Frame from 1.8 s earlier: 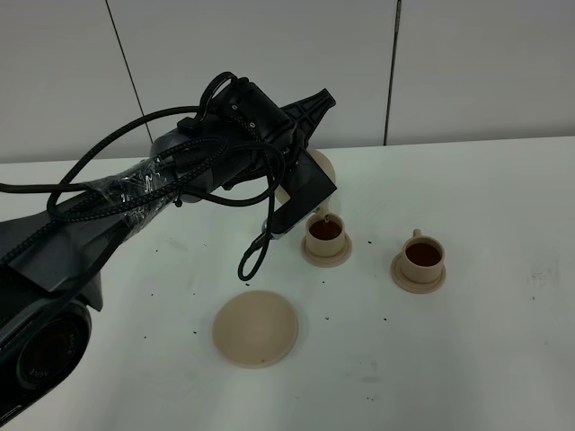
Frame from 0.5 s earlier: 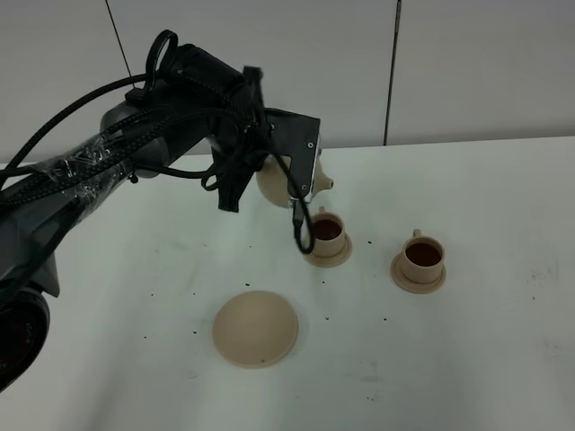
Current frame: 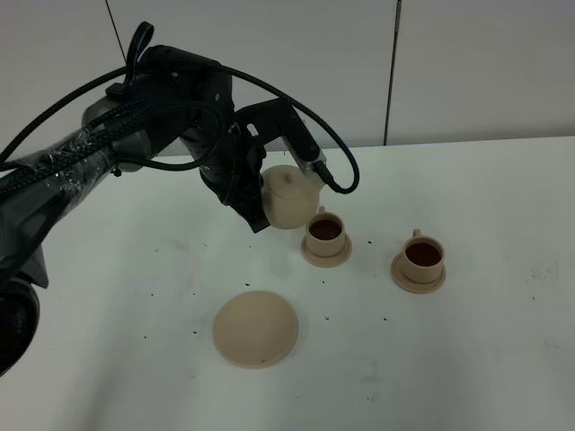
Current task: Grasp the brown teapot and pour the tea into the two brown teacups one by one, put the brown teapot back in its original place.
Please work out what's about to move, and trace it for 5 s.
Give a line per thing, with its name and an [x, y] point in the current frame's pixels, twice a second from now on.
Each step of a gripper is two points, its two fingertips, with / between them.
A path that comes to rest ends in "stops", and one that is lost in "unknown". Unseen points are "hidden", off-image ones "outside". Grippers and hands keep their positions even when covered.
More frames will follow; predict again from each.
brown teapot: [288, 197] [274, 212] [269, 213] [263, 218] [255, 224] [246, 230] [244, 278] [245, 303] [244, 313] [243, 320] [243, 320]
black robot gripper: [252, 203]/[261, 210] [236, 217]/[244, 224] [230, 217]/[239, 224] [223, 223]/[231, 230] [215, 233]/[223, 240] [206, 242]/[215, 249] [207, 300]/[217, 307] [208, 328]/[219, 336] [206, 339]/[217, 346] stops

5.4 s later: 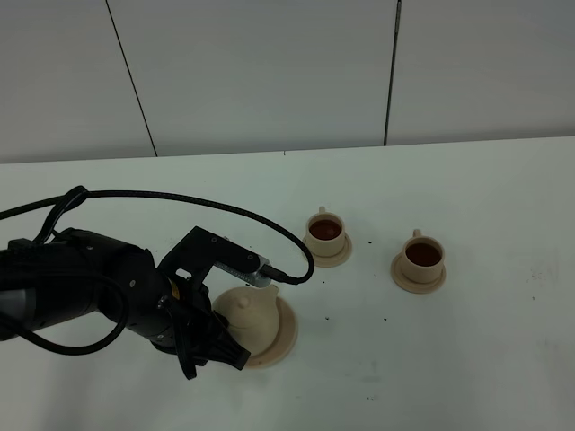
black robot gripper: [207, 340]/[217, 348] [113, 343]/[146, 354] [20, 346]/[74, 361] outside outside outside outside outside outside outside outside

